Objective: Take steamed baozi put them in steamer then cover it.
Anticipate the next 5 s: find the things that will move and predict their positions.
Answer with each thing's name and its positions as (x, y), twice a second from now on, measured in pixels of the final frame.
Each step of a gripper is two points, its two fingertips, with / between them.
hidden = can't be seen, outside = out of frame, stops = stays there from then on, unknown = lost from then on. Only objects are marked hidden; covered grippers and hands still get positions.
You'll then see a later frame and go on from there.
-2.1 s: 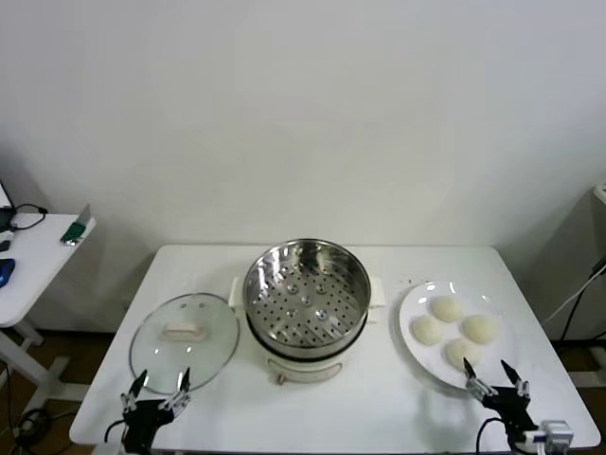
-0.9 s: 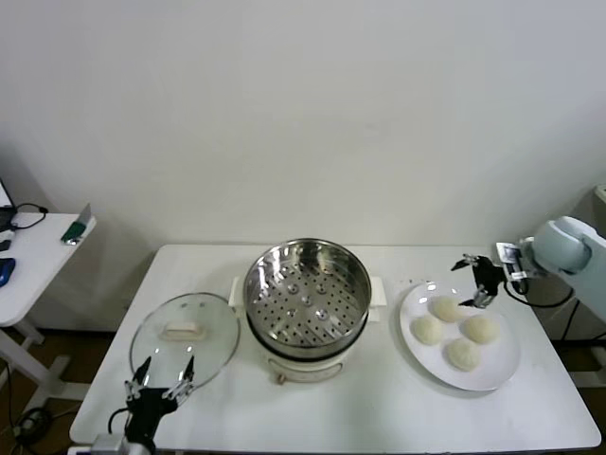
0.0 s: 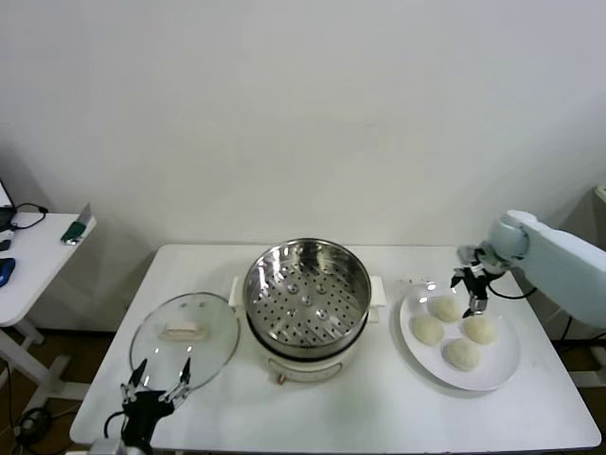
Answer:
white baozi: (446, 308) (445, 308) (444, 303) (431, 271) (374, 223) (350, 241) (326, 259) (307, 273) stops
robot's right gripper: (448, 296)/(458, 326) (445, 299)/(453, 328) (443, 298)/(451, 324) (414, 245)/(429, 271) (331, 216)/(360, 235) (297, 260)/(328, 267) (290, 270)/(320, 276) (282, 263)/(316, 272) (356, 242)/(387, 266) (427, 288)/(444, 322) (432, 307)/(441, 341)

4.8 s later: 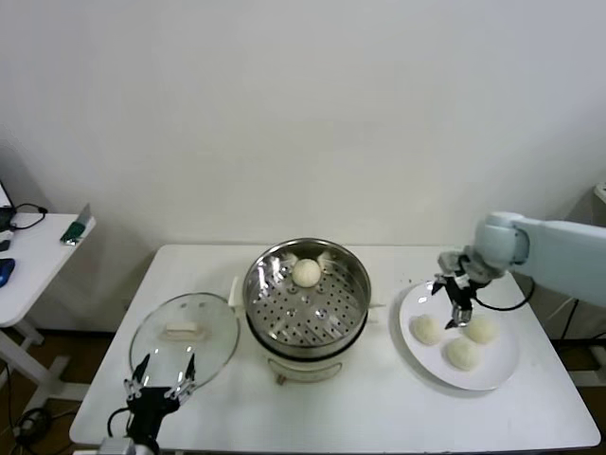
white baozi: (427, 330) (427, 330) (425, 328) (412, 299) (366, 247) (291, 264) (280, 286) (276, 295) stops
robot's right gripper: (433, 301)/(444, 336) (426, 314)/(433, 347) (423, 322)/(428, 344) (414, 289)/(420, 311) (350, 232)/(356, 255) (284, 260)/(292, 284) (271, 282)/(279, 304) (267, 278)/(278, 310) (314, 253)/(330, 286) (430, 285)/(446, 320) (458, 324)/(471, 360)

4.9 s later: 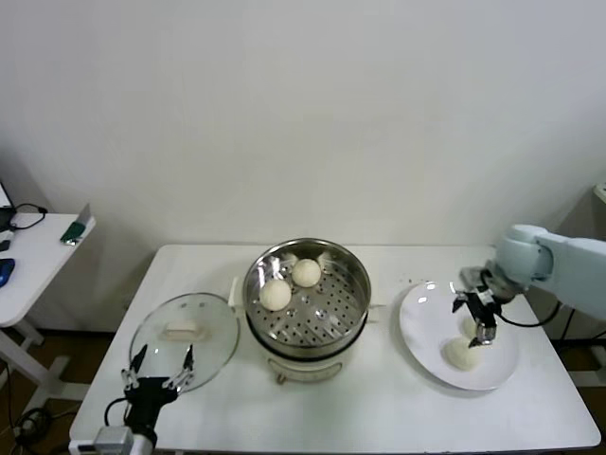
white baozi: (462, 354) (462, 354) (456, 338) (451, 322) (392, 315) (334, 309) (311, 323) (307, 327) stops
robot's right gripper: (455, 319)/(469, 355) (460, 336)/(473, 372) (457, 343)/(466, 371) (441, 311)/(455, 337) (358, 246)/(385, 266) (306, 299)/(338, 307) (292, 322)/(323, 325) (283, 324)/(321, 327) (337, 270)/(374, 288) (452, 271)/(475, 304) (481, 304)/(496, 338)

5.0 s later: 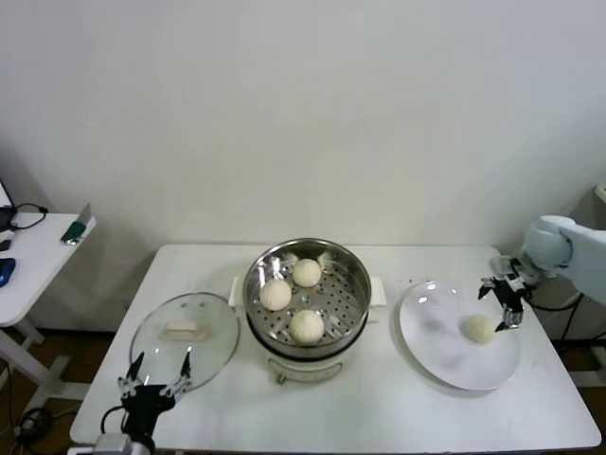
white baozi: (480, 329) (480, 329) (475, 315) (470, 301) (437, 260) (349, 258) (340, 282) (336, 293) stops
robot's left gripper: (144, 359)/(189, 358) (142, 362)/(187, 360) (142, 360)/(186, 358) (142, 359)/(186, 358) (146, 356)/(191, 354) (146, 355)/(190, 353) (143, 355)/(188, 353) (142, 356)/(187, 354) (141, 356)/(186, 355) (146, 351)/(190, 350) (147, 342)/(191, 342)
robot's right gripper: (481, 304)/(496, 338) (479, 313)/(490, 346) (478, 318)/(488, 348) (479, 316)/(487, 341) (433, 254)/(442, 280) (348, 248)/(357, 276) (335, 274)/(345, 300) (332, 283)/(342, 309) (327, 268)/(339, 303) (338, 199)/(327, 234) (415, 187)/(387, 210)

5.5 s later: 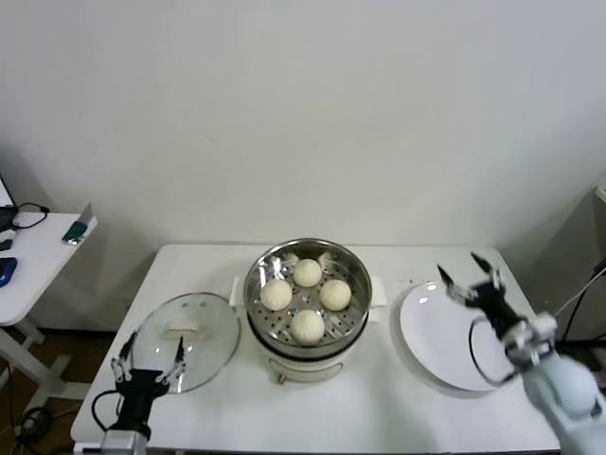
glass lid with white handle: (185, 342) (185, 342) (185, 342) (185, 342) (185, 342) (184, 343) (181, 340) (161, 311) (178, 285) (226, 279) (276, 282)
robot's left gripper: (137, 339)/(183, 342) (113, 328)/(156, 339) (145, 333)/(168, 349) (165, 329)/(179, 347) (167, 311)/(178, 330) (174, 315)/(179, 325) (174, 321)/(175, 322) (145, 293)/(147, 295) (148, 256)/(150, 259) (211, 247)/(212, 250) (269, 252)/(271, 255)
robot's right gripper: (471, 259)/(436, 270) (478, 344)/(441, 347) (472, 370)/(435, 371) (475, 382)/(437, 380) (477, 387)/(438, 386) (477, 387)/(437, 386) (475, 384)/(435, 383) (474, 382)/(435, 381) (472, 378)/(432, 379) (472, 379)/(431, 379) (479, 374)/(438, 374)

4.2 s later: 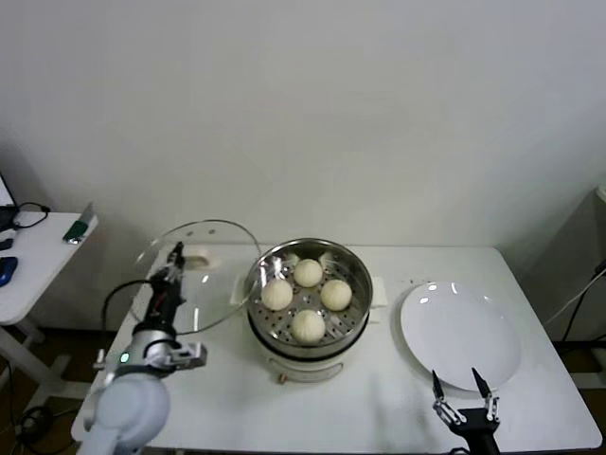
glass lid with white handle: (195, 277) (246, 280) (297, 283) (307, 286) (308, 289) stops
robot's left gripper: (170, 249)/(172, 252) (236, 248)/(237, 251) (286, 252)/(287, 255) (303, 258)/(303, 260) (302, 262)/(302, 264) (299, 263)/(299, 266) (300, 261)/(301, 269) (300, 257)/(307, 283) (260, 260)/(285, 287) (177, 294)/(219, 308) (154, 338)/(195, 341)
robot's right gripper: (471, 378)/(431, 379) (475, 378)/(434, 378) (478, 374)/(437, 374) (480, 375)/(439, 374) (482, 375)/(440, 374) (482, 375)/(440, 374) (481, 373)/(440, 373) (478, 368)/(438, 367) (478, 361)/(438, 359) (484, 357)/(444, 354) (488, 360)/(448, 356)

